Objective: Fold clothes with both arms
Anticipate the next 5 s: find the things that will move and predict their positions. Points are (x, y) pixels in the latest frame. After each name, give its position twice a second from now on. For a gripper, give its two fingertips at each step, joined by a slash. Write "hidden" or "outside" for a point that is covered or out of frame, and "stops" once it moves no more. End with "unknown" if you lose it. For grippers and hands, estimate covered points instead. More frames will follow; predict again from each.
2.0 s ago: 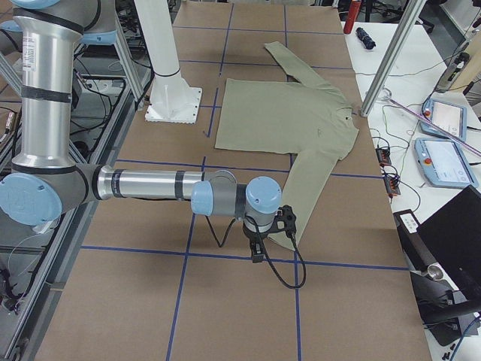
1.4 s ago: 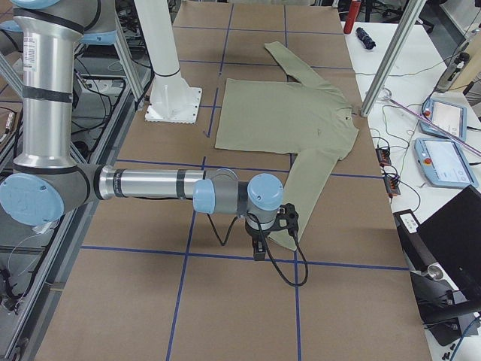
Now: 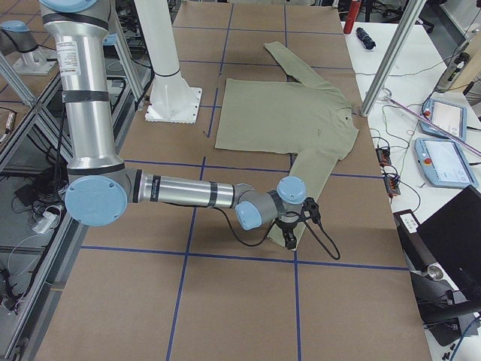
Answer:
olive green long-sleeve shirt: (292, 126) (292, 126) (292, 126) (292, 126) (292, 126) (292, 126) (292, 124) (291, 123) (290, 121) (288, 118) (287, 116)
robot's right gripper: (280, 223)/(287, 245) (280, 229)/(286, 250) (277, 230)/(283, 252) (276, 231)/(281, 253) (277, 234)/(281, 247) (280, 237)/(280, 238) (292, 210)/(292, 211) (312, 165)/(312, 165) (314, 119)/(314, 119) (309, 92)/(310, 93) (304, 83)/(305, 83)

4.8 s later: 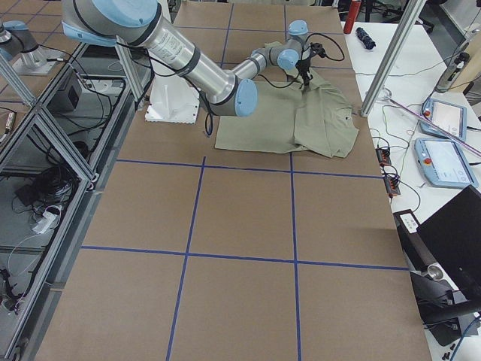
robot's left gripper: outside/(287, 1) outside/(287, 1) outside/(287, 1) outside/(287, 1) outside/(287, 2) outside/(285, 4) (276, 11)/(277, 16) (269, 27)/(272, 32) (268, 35)/(272, 41) (268, 38)/(272, 45) (268, 39)/(272, 46)
robot's right gripper: (306, 85)/(306, 85) (302, 79)/(302, 79) (298, 75)/(298, 75) (289, 71)/(290, 73) (284, 62)/(287, 72) (282, 71)/(285, 81) (293, 100)/(296, 113) (295, 128)/(302, 142) (293, 139)/(300, 154) stops

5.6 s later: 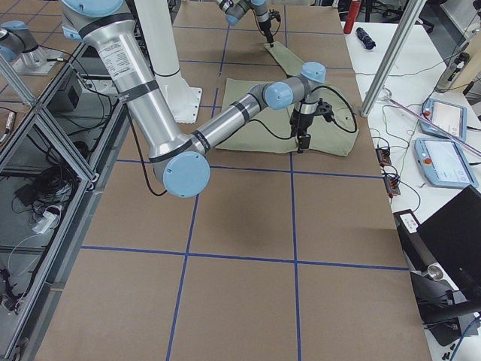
robot's left gripper: (268, 41)/(271, 47) (270, 44)/(271, 46) (271, 45)/(271, 45) (281, 48)/(281, 48) (300, 50)/(300, 50) (313, 68)/(314, 68) (297, 98)/(297, 98) (290, 112)/(290, 112) (278, 118)/(284, 121) (274, 108)/(281, 115) (267, 90)/(271, 99)
robot's right gripper: (293, 137)/(299, 152) (292, 136)/(299, 151) (292, 137)/(298, 152) (289, 145)/(295, 161) (288, 154)/(293, 172) (286, 161)/(290, 180) (285, 161)/(289, 180) (285, 162)/(289, 181) (285, 161)/(289, 181) (284, 156)/(288, 175) (274, 135)/(276, 153)

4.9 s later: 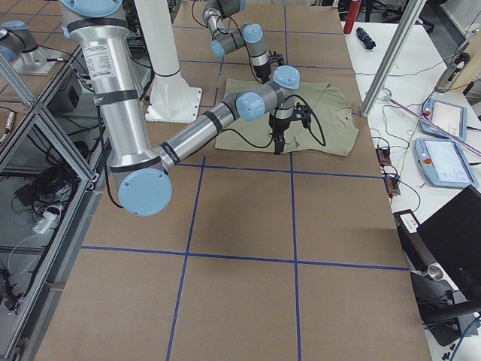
robot's left gripper: (268, 93)/(272, 101) (259, 67)/(259, 75) (254, 57)/(254, 65) (254, 56)/(254, 64) (254, 56)/(254, 64) (254, 56)/(254, 64) (254, 56)/(254, 64) (254, 56)/(254, 64) (253, 57)/(253, 65) (236, 70)/(237, 78) (229, 73)/(230, 83)
robot's right gripper: (275, 138)/(278, 155) (255, 125)/(254, 142) (225, 126)/(223, 141) (217, 132)/(215, 146) (217, 137)/(215, 151) (216, 140)/(215, 153) (217, 142)/(215, 153) (216, 147)/(216, 148) (216, 141)/(216, 142) (218, 134)/(218, 134) (219, 131)/(219, 132)

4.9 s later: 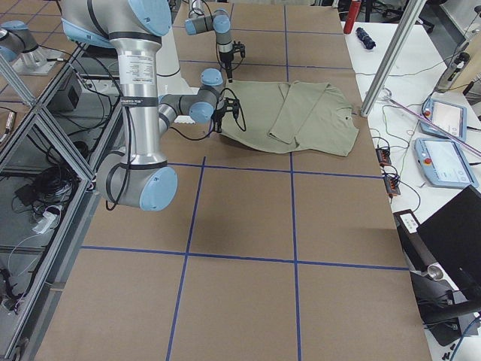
olive green long-sleeve shirt: (289, 117) (289, 117) (290, 117) (290, 117) (290, 116) (290, 115) (289, 113) (271, 109) (269, 110) (275, 110) (282, 110)
robot's left gripper: (229, 73)/(230, 83) (228, 75)/(229, 85) (228, 77)/(229, 85) (228, 79)/(229, 85) (228, 81)/(228, 83) (226, 81)/(226, 81) (222, 67)/(222, 67) (212, 53)/(211, 53) (209, 52)/(209, 52) (230, 52)/(230, 52) (256, 47)/(256, 47)
robot's right gripper: (219, 131)/(219, 132) (220, 130)/(220, 131) (221, 131)/(221, 131) (222, 130)/(222, 131) (223, 130)/(223, 131) (223, 129)/(223, 129) (223, 120)/(223, 121) (203, 111)/(203, 111) (199, 109)/(198, 109) (231, 109)/(231, 110) (269, 104)/(269, 105)

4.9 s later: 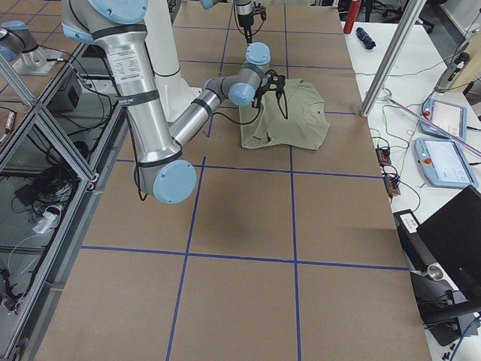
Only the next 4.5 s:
olive green long-sleeve shirt: (281, 110) (286, 111) (289, 112) (291, 112) stops
robot's left gripper: (254, 48)/(254, 48) (272, 52)/(272, 52) (288, 60)/(288, 60) (296, 65)/(296, 65) (303, 68)/(303, 68) (306, 70)/(306, 70) (305, 69)/(307, 72) (302, 63)/(308, 71) (299, 59)/(305, 68) (296, 59)/(301, 67)
robot's right gripper: (264, 104)/(264, 105) (296, 111)/(296, 111) (310, 127)/(310, 128) (313, 129)/(313, 130) (319, 128)/(319, 128) (318, 127)/(318, 128) (319, 125)/(317, 132) (315, 118)/(313, 134) (287, 126)/(284, 142) (272, 135)/(269, 151)

